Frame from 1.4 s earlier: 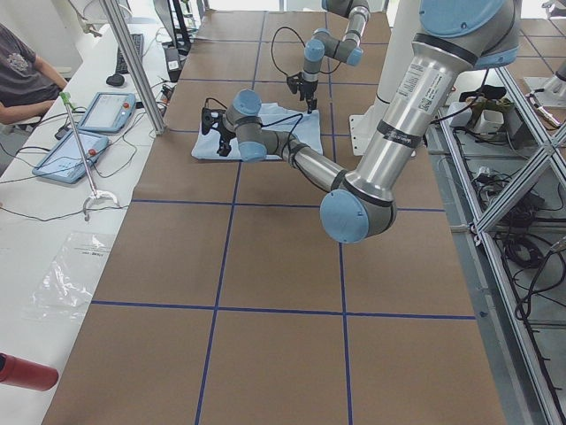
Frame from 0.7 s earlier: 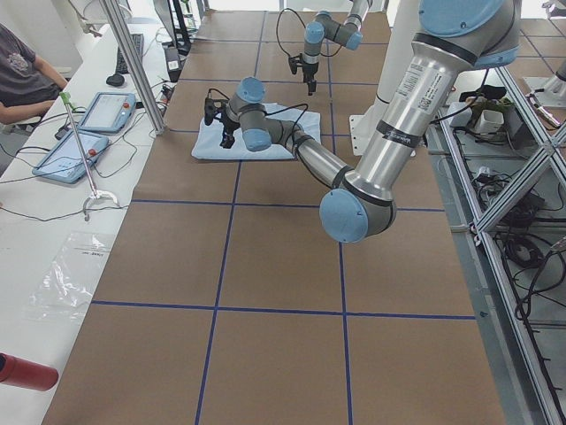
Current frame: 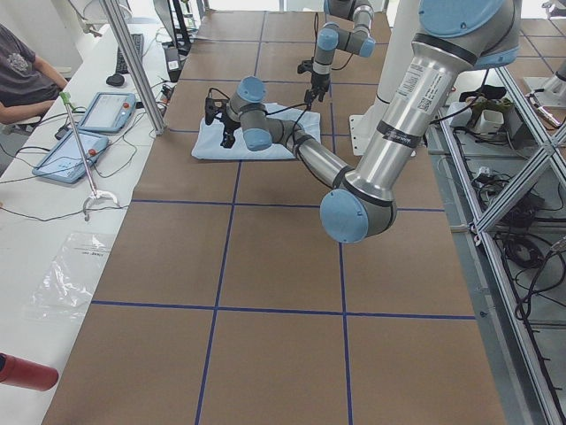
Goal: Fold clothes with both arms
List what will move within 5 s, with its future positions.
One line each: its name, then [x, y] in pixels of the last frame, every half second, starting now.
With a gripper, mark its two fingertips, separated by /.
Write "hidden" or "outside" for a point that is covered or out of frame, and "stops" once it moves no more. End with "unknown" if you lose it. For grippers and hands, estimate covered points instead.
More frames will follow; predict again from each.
robot's left gripper: [222, 145]/[222, 123] [224, 144]/[224, 122] [225, 143]/[225, 121] [226, 142]/[226, 121] [226, 142]/[226, 121] [227, 142]/[227, 120] [228, 141]/[228, 120] [233, 141]/[232, 119] [281, 142]/[274, 122] [318, 155]/[309, 138] [325, 160]/[316, 145]
robot's right gripper: [308, 110]/[319, 103] [311, 114]/[326, 112] [306, 114]/[322, 112] [307, 119]/[322, 117] [308, 121]/[323, 118] [309, 121]/[321, 118] [311, 120]/[315, 119] [311, 118]/[311, 118] [312, 115]/[312, 115] stops

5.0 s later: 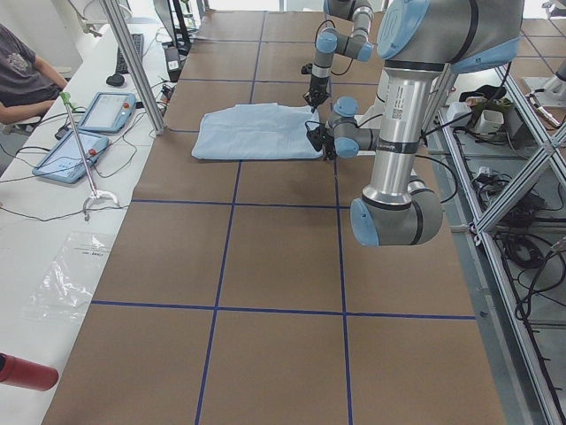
light blue shirt: [257, 133] [262, 132] [267, 131] [272, 130] [265, 133] [259, 134] [253, 134] stops
robot's left gripper: [325, 160]/[316, 145] [321, 155]/[319, 151] [325, 138]/[325, 138] [332, 114]/[332, 114] [290, 113]/[290, 113] [248, 132]/[248, 132] [227, 143]/[227, 143] [216, 155]/[214, 148] [212, 160]/[210, 141] [213, 176]/[216, 155] [204, 220]/[216, 197]
robot's right gripper: [313, 113]/[313, 113] [313, 113]/[313, 113] [316, 110]/[317, 110] [322, 92]/[322, 92] [286, 88]/[287, 88] [246, 106]/[246, 106] [230, 114]/[231, 114] [219, 119]/[226, 118] [209, 102]/[224, 99] [226, 64]/[234, 57] [246, 27]/[248, 20]

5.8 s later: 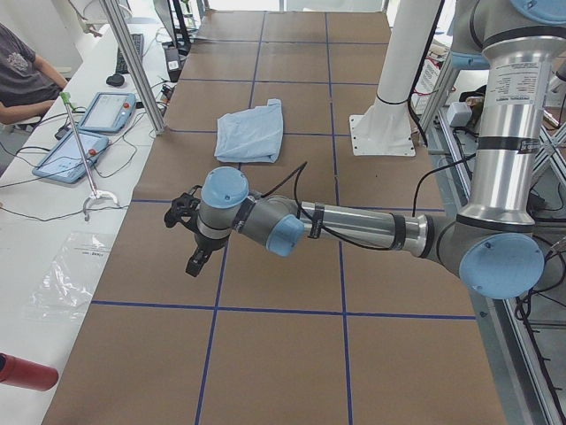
robot's left gripper: [196, 271]/[214, 244] [208, 258]/[225, 231] [195, 250]/[214, 224] [198, 241]/[216, 216] [214, 252]/[232, 227] [219, 241]/[238, 216] [219, 235]/[238, 211] [218, 235]/[237, 211] [215, 232]/[235, 208] [213, 228]/[232, 204] [213, 228]/[232, 203]
robot's right gripper: outside outside [267, 2]/outside [269, 3]/outside [276, 7]/[273, 1] stops

